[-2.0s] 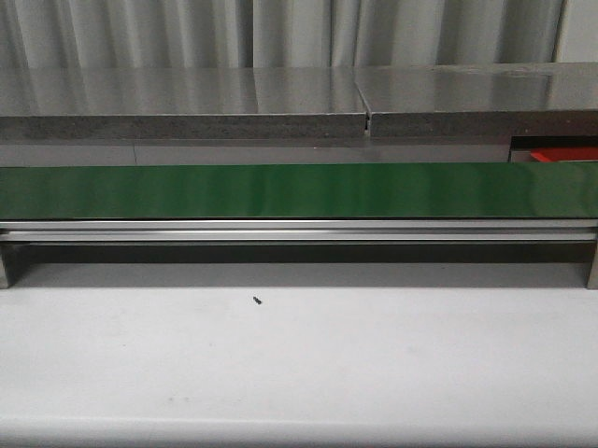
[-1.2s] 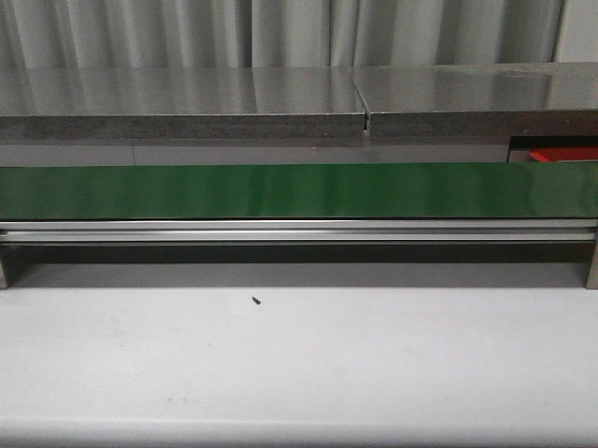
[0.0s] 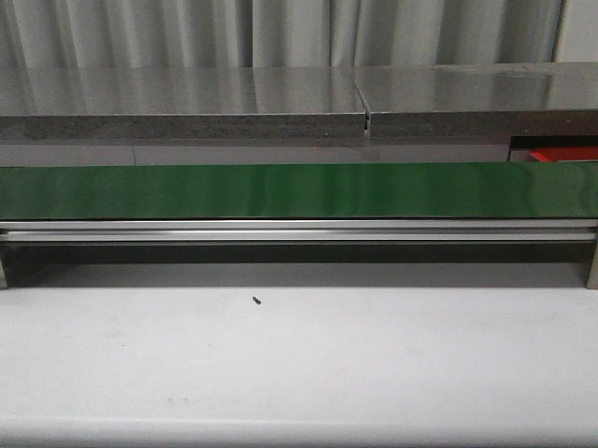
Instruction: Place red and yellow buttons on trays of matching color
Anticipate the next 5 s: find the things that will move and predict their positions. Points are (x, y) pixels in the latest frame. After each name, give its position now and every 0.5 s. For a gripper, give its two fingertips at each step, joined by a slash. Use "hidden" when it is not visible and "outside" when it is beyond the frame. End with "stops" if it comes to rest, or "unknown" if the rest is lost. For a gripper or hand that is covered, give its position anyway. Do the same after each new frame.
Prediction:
red push button: hidden hidden hidden hidden hidden hidden hidden hidden hidden (2, 166) (13, 161)

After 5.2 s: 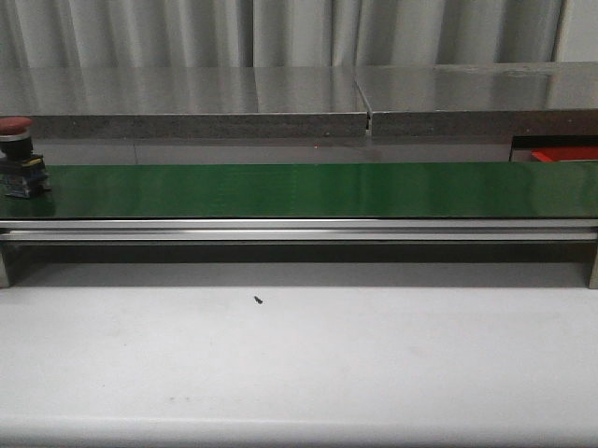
red push button: (21, 158) (52, 158) (86, 157) (118, 157) (153, 157) (187, 156) (220, 156) (254, 156) (291, 156) (328, 155) (364, 155)
yellow push button: hidden hidden hidden hidden hidden hidden hidden hidden hidden (21, 159) (48, 159)

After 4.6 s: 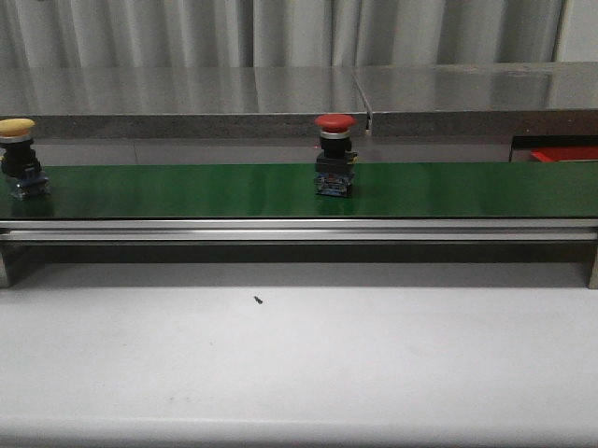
red push button: (335, 155) (371, 155) (407, 155) (442, 154) (477, 154) (517, 154) (556, 154) (581, 120) hidden hidden hidden
yellow push button: (21, 159) (54, 159) (87, 159) (121, 159) (154, 159) (191, 158) (228, 158) (264, 157) (299, 157) (334, 157) (370, 157)
robot's right gripper: outside outside outside outside outside outside (568, 117)/outside (572, 147)/outside outside outside outside

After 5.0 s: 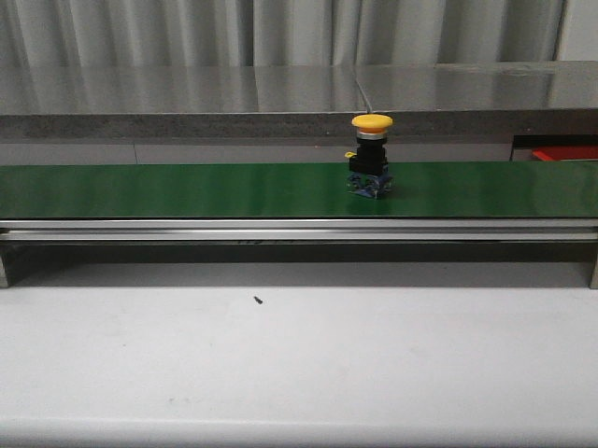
yellow push button: (370, 157) (405, 156) (442, 156) (472, 155) (513, 155) (553, 155) (583, 154) hidden hidden hidden hidden
robot's right gripper: outside outside outside outside outside outside (586, 147)/outside outside outside outside outside

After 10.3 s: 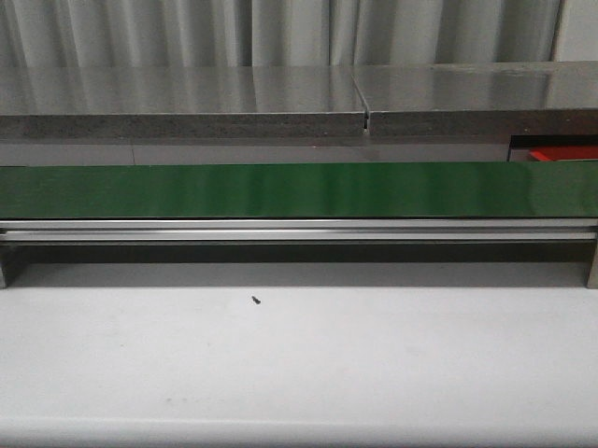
red push button: hidden hidden hidden hidden hidden (9, 168) (34, 161) (67, 161) (101, 161) (134, 160) (163, 160)

